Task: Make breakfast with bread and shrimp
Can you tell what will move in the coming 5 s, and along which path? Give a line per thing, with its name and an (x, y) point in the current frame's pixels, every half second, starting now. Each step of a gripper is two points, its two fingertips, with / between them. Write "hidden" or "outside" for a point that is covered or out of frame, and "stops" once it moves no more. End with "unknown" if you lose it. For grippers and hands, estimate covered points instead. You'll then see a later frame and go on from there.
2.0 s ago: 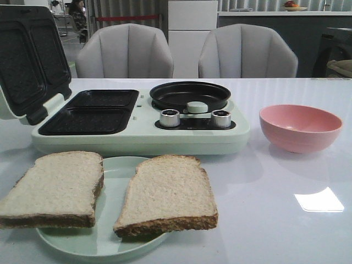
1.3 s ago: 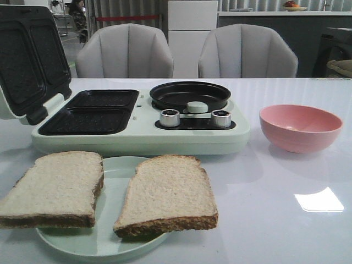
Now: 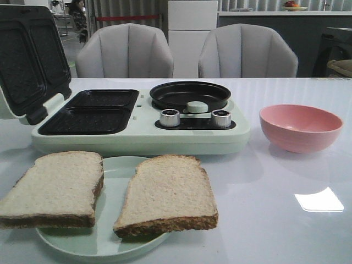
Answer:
bread slice: (53, 188) (53, 188) (53, 188) (53, 188) (53, 188) (53, 188) (53, 188) (53, 187) (55, 184) (64, 171) (69, 88)
left gripper: outside outside outside outside outside outside (11, 184)/(11, 231) (28, 188)/(28, 221) (32, 191)/(32, 209) (36, 172)/(36, 189) (26, 79)/(26, 97)

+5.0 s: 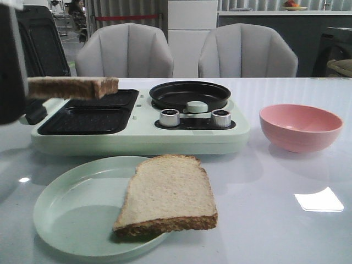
bread slice: (69, 88) (86, 20) (97, 35) (110, 64) (110, 74) (106, 81) (104, 88) (103, 92) stops
left gripper: (26, 80)/(26, 97) (46, 13)/(46, 28) (71, 29)/(71, 44) (89, 58)/(89, 70) (92, 68)/(92, 80) (88, 75)/(87, 88) (88, 70)/(82, 97) (84, 66)/(76, 99) (90, 47)/(84, 68) (61, 21)/(53, 39) outside

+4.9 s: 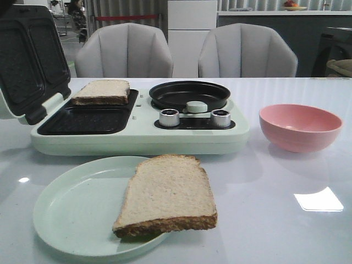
bread slice: (167, 195) (167, 195) (167, 195) (166, 196) (165, 196) (165, 193) (169, 178) (150, 99) (93, 84) (86, 93) (86, 100)
right gripper: outside outside (273, 164)/(321, 182) (240, 171)/(280, 186) (208, 178)/(238, 191) (182, 178)/(205, 189) (182, 154)/(201, 164) (162, 74)/(179, 85) (104, 64)/(119, 74) (97, 76)/(111, 85) (93, 78)/(111, 92)

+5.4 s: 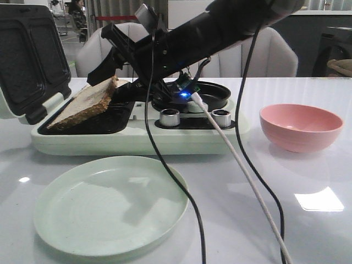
bread slice: (86, 104) (90, 109) (90, 112) stops
mint green sandwich maker lid: (29, 63) (29, 63) (29, 63) (29, 63) (29, 63) (29, 63) (29, 63) (29, 63) (32, 62) (37, 61) (57, 76)
right gripper: (90, 80)/(112, 98) (101, 70)/(125, 84) (151, 21)/(177, 26) outside outside outside outside outside outside outside outside

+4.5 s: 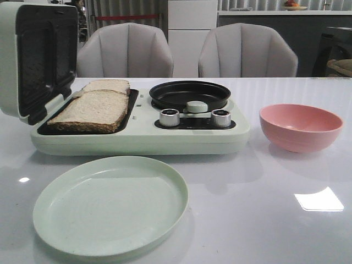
mint green sandwich maker lid: (37, 61) (57, 75) (77, 90) (89, 100) stops
pink bowl: (300, 128) (300, 128) (300, 128) (300, 128) (300, 128) (300, 128) (300, 128) (300, 128) (300, 128) (302, 128) (297, 101)
shrimp pieces: (293, 134) (293, 134) (293, 134) (293, 134) (293, 134) (293, 134) (293, 134) (293, 134) (293, 134) (294, 134) (290, 107)
right gripper: outside outside outside outside outside outside outside outside (322, 120)/(350, 123) (324, 125)/(344, 126) (320, 98)/(335, 99)

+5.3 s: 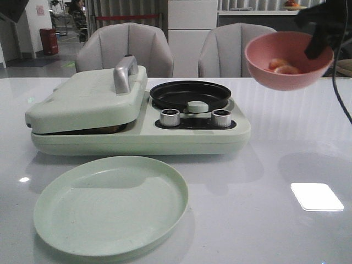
pink bowl: (289, 61) (219, 20) (212, 32) (207, 41) (207, 27) (207, 21) (206, 15) (218, 13) (255, 14) (302, 20) (323, 78)
shrimp pieces: (284, 68) (209, 37) (209, 54) (208, 65) (207, 51) (207, 45) (203, 63) (197, 99) stops
right gripper: (311, 56)/(327, 56) (240, 7)/(252, 4) (209, 14)/(225, 15) (196, 38)/(204, 26) (196, 30)/(203, 17) (196, 25)/(203, 12) (195, 21)/(202, 8) (195, 19)/(202, 7) outside (337, 12)/(351, 14) (347, 71)/(351, 74)

